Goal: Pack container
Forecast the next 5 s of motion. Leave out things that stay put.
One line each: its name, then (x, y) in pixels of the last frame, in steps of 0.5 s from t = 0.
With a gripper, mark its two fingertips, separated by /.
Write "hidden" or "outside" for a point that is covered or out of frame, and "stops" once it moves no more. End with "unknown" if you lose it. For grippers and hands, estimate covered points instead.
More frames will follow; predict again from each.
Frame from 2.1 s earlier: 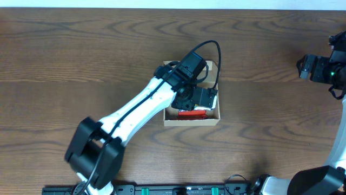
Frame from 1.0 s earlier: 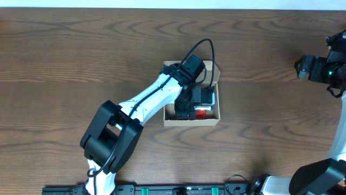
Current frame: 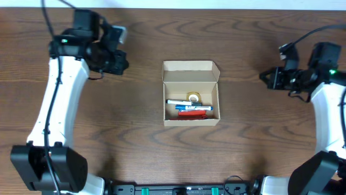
cardboard box with hinged lid: (191, 95) (191, 95) (191, 95) (191, 95) (190, 95) (189, 94) (189, 94) (190, 94) (189, 88) (188, 85) (190, 91)
robot's left gripper: (123, 64)/(126, 65) (135, 72)/(135, 72) (144, 78)/(145, 78) (150, 81)/(150, 81) (151, 81)/(152, 80) (151, 80)/(152, 80) (154, 81)/(154, 81) (159, 78)/(159, 78) (162, 78)/(162, 78) (165, 72)/(165, 72) (164, 64)/(164, 64)
robot's right gripper: (260, 76)/(260, 76) (233, 83)/(233, 83) (222, 85)/(222, 85) (212, 81)/(212, 81) (211, 73)/(211, 73) (210, 70)/(210, 70) (212, 74)/(212, 74) (207, 78)/(207, 78) (203, 72)/(203, 72) stops

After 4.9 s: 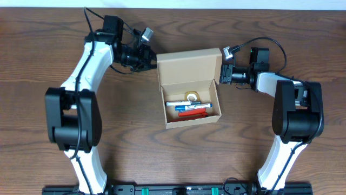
cardboard box with hinged lid: (190, 89) (192, 101) (192, 102) stops
robot's left gripper: (164, 63)/(165, 63) (164, 81)/(164, 81) (144, 89)/(147, 90) (107, 75)/(115, 76) (103, 111)/(113, 111) (103, 111)/(114, 111) (97, 107)/(121, 107) (83, 70)/(113, 65) (80, 95)/(110, 89) (65, 122)/(95, 112) (65, 127)/(95, 117)
robot's right gripper: (202, 72)/(202, 72) (207, 77)/(207, 77) (223, 72)/(223, 72) (229, 49)/(229, 49) (201, 92)/(201, 92) (196, 115)/(196, 115) (194, 103)/(203, 102) (262, 40)/(292, 47) (271, 81)/(297, 86) (246, 113)/(274, 114) (245, 114)/(273, 115)

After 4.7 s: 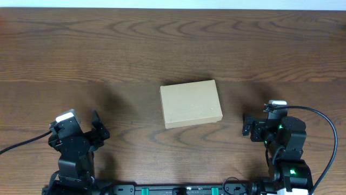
robot's left gripper: (65, 123)/(95, 113) (66, 133)/(96, 123) (66, 139)/(96, 129) (66, 139)/(96, 129) (66, 139)/(96, 129) (66, 139)/(96, 129) (66, 139)/(96, 129) (66, 139)/(96, 129) (66, 139)/(96, 129) (60, 129)/(92, 120) (74, 119)/(104, 115)
robot's right gripper: (245, 114)/(273, 115) (245, 114)/(273, 115) (245, 111)/(275, 109) (239, 106)/(269, 102) (240, 110)/(270, 107) (242, 110)/(272, 107) (248, 107)/(278, 108) stops

